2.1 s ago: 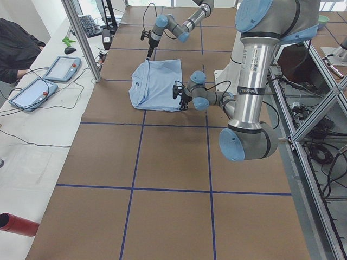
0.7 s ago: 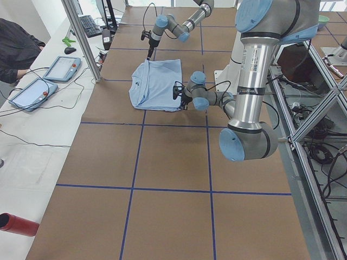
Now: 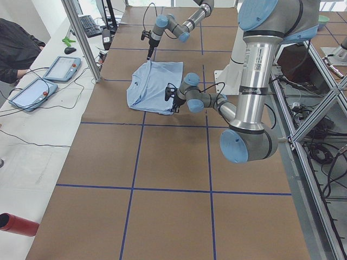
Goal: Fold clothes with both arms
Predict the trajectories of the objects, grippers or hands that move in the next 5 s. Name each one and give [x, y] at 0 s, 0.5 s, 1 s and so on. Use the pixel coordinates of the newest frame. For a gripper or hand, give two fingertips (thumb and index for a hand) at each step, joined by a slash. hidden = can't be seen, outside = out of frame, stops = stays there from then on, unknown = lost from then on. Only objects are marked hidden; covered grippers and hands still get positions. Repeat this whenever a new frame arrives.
light blue shirt: [155, 87] [149, 91] [143, 94] [139, 96] [139, 96] [139, 96] [139, 96] [139, 96] [140, 96] [148, 91] [162, 82]
robot's left gripper: [172, 111]/[172, 111] [145, 117]/[145, 117] [117, 120]/[117, 120] [111, 120]/[113, 116] [116, 117]/[121, 107] stops
robot's right gripper: [148, 61]/[150, 54] [148, 61]/[150, 54] [148, 61]/[150, 55] [149, 64]/[152, 57] [149, 71]/[153, 66] [152, 75]/[154, 71] [153, 76]/[155, 72] [154, 76]/[156, 74] [155, 75]/[155, 74] [162, 68]/[162, 68] [183, 64]/[183, 64]

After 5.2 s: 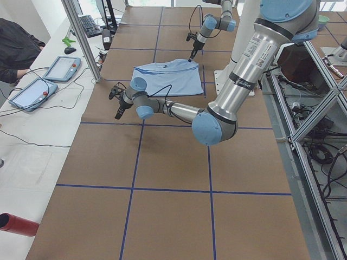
robot's right gripper: [189, 62]/[189, 62] [194, 63]/[194, 62] [199, 66]/[197, 60] [202, 69]/[199, 63] [202, 68]/[200, 66] [201, 68]/[201, 67] [199, 65]/[199, 65] [200, 62]/[200, 62] [204, 63]/[204, 63] [201, 65]/[201, 61] [194, 67]/[191, 60]

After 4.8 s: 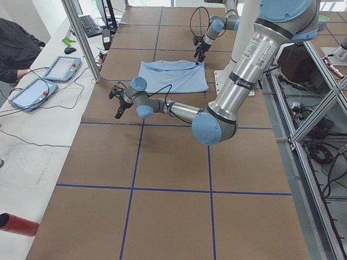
robot's right gripper: [197, 65]/[195, 59] [193, 70]/[190, 62] [194, 69]/[191, 62] [194, 68]/[191, 60] [194, 65]/[191, 57] [194, 63]/[191, 54] [194, 67]/[191, 59] [192, 67]/[191, 63] [191, 67]/[191, 65] [191, 66]/[191, 66] [191, 62]/[191, 62]

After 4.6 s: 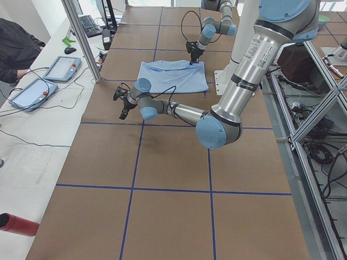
robot's left gripper: [121, 118]/[126, 107] [121, 118]/[126, 107] [121, 117]/[126, 106] [132, 112]/[135, 100] [167, 102]/[167, 89] [192, 97]/[190, 85] [202, 92]/[199, 83] [206, 92]/[203, 84] stops
robot's right gripper: [191, 65]/[191, 65] [191, 61]/[191, 61] [191, 63]/[191, 59] [189, 63]/[189, 58] [187, 58]/[188, 55] [186, 57]/[187, 55] stops

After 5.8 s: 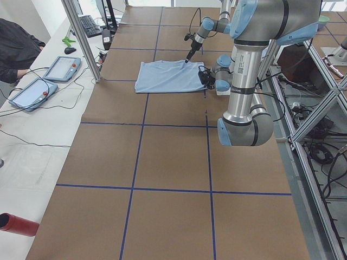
robot's left gripper: [205, 87]/[205, 87] [205, 87]/[205, 87] [205, 87]/[205, 87] [205, 87]/[205, 87] [205, 86]/[205, 86] [206, 78]/[206, 78] [212, 65]/[212, 64] [205, 64]/[205, 64] [185, 70]/[185, 70] [169, 76]/[169, 76] [158, 84]/[158, 84]
robot's right gripper: [186, 63]/[189, 60] [189, 65]/[192, 62] [192, 66]/[194, 63] [192, 66]/[194, 64] [193, 66]/[193, 65] [193, 63]/[194, 62] [198, 54]/[198, 54] [193, 59]/[193, 58] [179, 63]/[179, 63] [170, 65]/[170, 64] [165, 67]/[165, 67]

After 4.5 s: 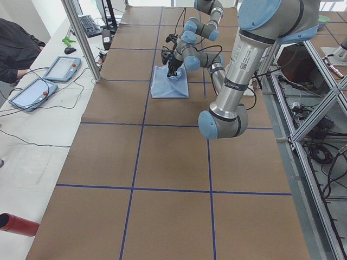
light blue shirt: [170, 82] [169, 83] [168, 82] [167, 82] [166, 82] [166, 82] [166, 82] [165, 81] [162, 80] [158, 79] [158, 79]
person's hand: [28, 71]/[30, 74] [28, 71]/[30, 74] [28, 71]/[30, 74] [28, 71]/[30, 74] [28, 71]/[30, 74] [28, 71]/[30, 74] [28, 71]/[30, 74] [28, 71]/[30, 74] [28, 71]/[30, 74] [28, 71]/[30, 74] [34, 55]/[37, 58]
robot's left gripper: [168, 76]/[168, 76] [158, 84]/[158, 84] [155, 91]/[155, 91] [154, 92]/[154, 92] [154, 94]/[154, 87] [154, 95]/[155, 84] [154, 95]/[155, 84] [154, 95]/[155, 84] [154, 95]/[155, 84] [154, 95]/[155, 84] [155, 91]/[156, 80]
robot's right gripper: [170, 65]/[170, 64] [165, 67]/[165, 67] [164, 67]/[164, 67] [161, 66]/[162, 65] [162, 70]/[165, 64] [170, 78]/[172, 70] [168, 81]/[170, 73] [158, 75]/[158, 66] [142, 69]/[142, 59] [141, 70]/[140, 62] [143, 66]/[142, 58]

